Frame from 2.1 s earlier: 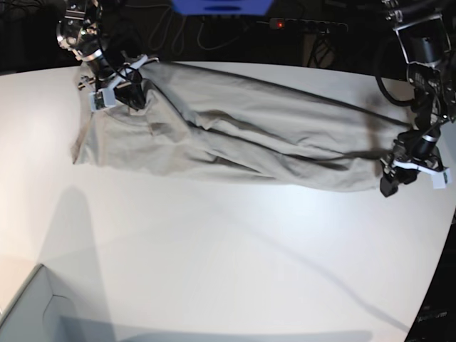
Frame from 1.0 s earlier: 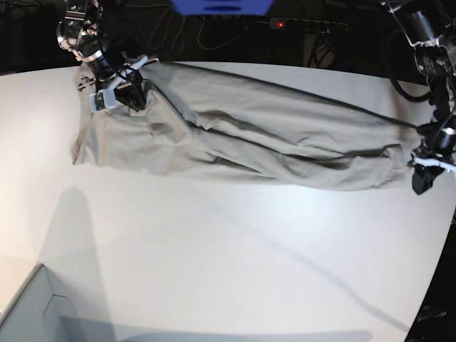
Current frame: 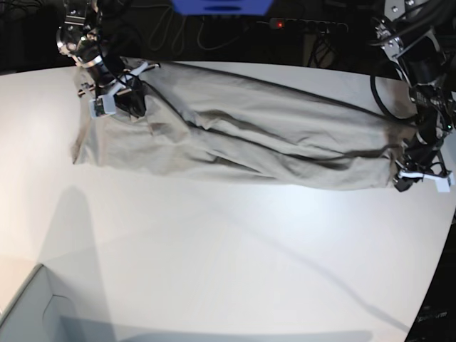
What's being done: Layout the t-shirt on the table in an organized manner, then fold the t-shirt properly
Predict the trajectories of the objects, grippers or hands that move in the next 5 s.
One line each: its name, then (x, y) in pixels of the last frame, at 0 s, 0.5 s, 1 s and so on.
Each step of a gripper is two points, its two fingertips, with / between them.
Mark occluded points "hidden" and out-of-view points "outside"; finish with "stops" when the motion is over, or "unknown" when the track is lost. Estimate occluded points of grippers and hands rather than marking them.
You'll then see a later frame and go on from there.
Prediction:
robot's left gripper: (401, 187)/(400, 188) (419, 209)/(419, 209) (422, 202)/(422, 202) (416, 156)/(415, 156) (418, 151)/(418, 151) (415, 215)/(415, 215) (402, 268)/(402, 268) (411, 236)/(411, 236) (410, 179)/(409, 179) (430, 181)/(430, 182) (434, 165)/(434, 165)

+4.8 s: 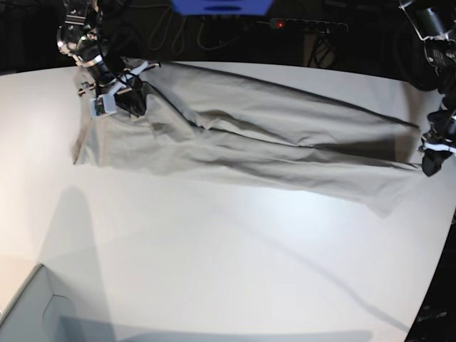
beige t-shirt: (233, 132) (236, 129) (234, 128) (233, 133) (232, 134) (230, 134) (227, 136) (214, 147) (186, 143) (184, 143) (182, 143)
robot's left gripper: (429, 173)/(429, 174) (432, 160)/(432, 160) (424, 135)/(415, 143) (435, 148)/(421, 161) (401, 159)/(385, 170) (400, 153)/(386, 165) (384, 155)/(383, 156) (339, 191)/(336, 191) (254, 179)/(252, 178) (233, 167)/(230, 166) (222, 166)/(207, 160)
robot's right gripper: (142, 113)/(141, 113) (148, 112)/(147, 113) (147, 112)/(146, 113) (118, 124)/(117, 125) (115, 134)/(114, 135) (114, 138)/(113, 138) stops

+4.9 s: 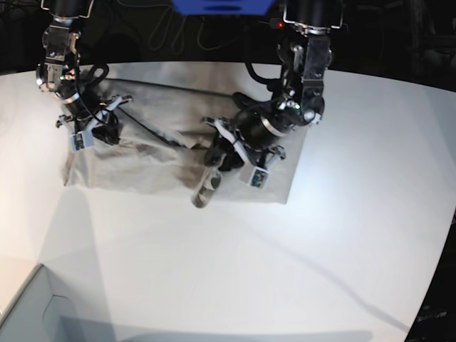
beige t-shirt: (182, 143) (182, 143) (182, 143) (182, 143) (182, 143) (182, 146) (177, 148) (180, 151) (211, 151) (218, 152) (219, 151)
robot's left gripper: (220, 165)/(209, 160) (224, 195)/(208, 189) (244, 150)/(230, 145) (272, 181)/(257, 176) (384, 157)/(374, 162) (368, 150)/(357, 154) (357, 150)/(346, 154) (327, 154)/(316, 156) (297, 149)/(286, 150) (287, 150)/(275, 151) (288, 150)/(276, 150)
robot's right gripper: (117, 139)/(116, 139) (117, 138)/(116, 139) (105, 149)/(103, 149) (92, 143)/(65, 150) (98, 134)/(74, 138) (95, 140)/(76, 142) (79, 147)/(76, 148) (85, 175)/(81, 176) (183, 167)/(179, 170) (230, 169)/(227, 172) (247, 167)/(244, 172)

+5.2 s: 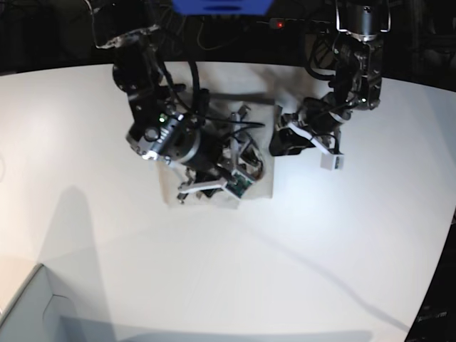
robot's left gripper: (289, 150)/(276, 150) (305, 139)/(293, 140) (347, 146)/(336, 149) (353, 153)/(342, 157) (262, 201)/(228, 188) (236, 186)/(203, 176) (260, 195)/(228, 191) (340, 219)/(306, 220) (416, 145)/(391, 157) (424, 123)/(410, 131) (420, 122)/(406, 131)
robot's right gripper: (253, 163)/(239, 181) (162, 172)/(144, 185) (222, 115)/(219, 120) (191, 134)/(187, 139) (179, 131)/(176, 135) (182, 128)/(179, 132) (181, 128)/(178, 132) (181, 130)/(177, 134) (189, 169)/(185, 173) (208, 183)/(205, 186) (279, 165)/(276, 170)

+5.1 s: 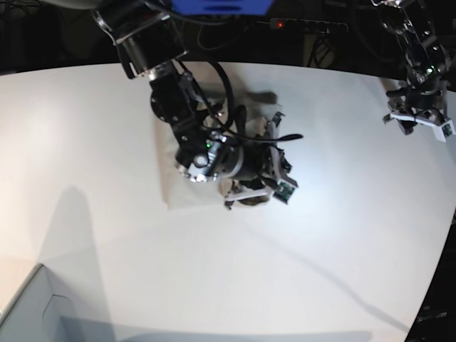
beige t-shirt: (218, 148) (218, 148) (219, 148) (220, 148) (220, 148) (220, 148) (220, 147) (214, 148) (205, 147) (186, 138) (164, 135)
robot's left gripper: (420, 122)/(406, 130) (422, 123)/(408, 132) (422, 123)/(408, 132) (424, 131)/(410, 139) (403, 139)/(387, 145) (399, 130)/(384, 136) (336, 152)/(311, 164) (270, 154)/(246, 162) (240, 166)/(236, 165) (205, 171)/(203, 166) (177, 169)/(176, 164)
robot's right gripper: (284, 168)/(281, 172) (236, 206)/(232, 210) (288, 179)/(285, 183) (218, 176)/(214, 180) (238, 114)/(234, 118) (262, 109)/(259, 114) (166, 113)/(162, 117) (117, 117)/(112, 119) (87, 113)/(82, 115) (57, 105)/(52, 106) (47, 97)/(42, 97)

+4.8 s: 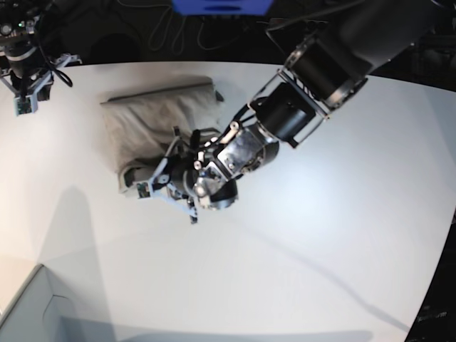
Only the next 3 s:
beige t-shirt: (165, 139) (163, 128) (164, 133) stops
robot's left gripper: (172, 175)/(171, 170) (169, 163)/(169, 157) (171, 187)/(170, 165) (180, 234)/(177, 201) (339, 215)/(338, 214) (378, 16)/(378, 16) (311, 10)/(311, 10)
robot's right gripper: (47, 97)/(42, 98) (49, 96)/(44, 97) (49, 96)/(44, 97) (49, 96)/(44, 97) (30, 59)/(26, 58) outside outside

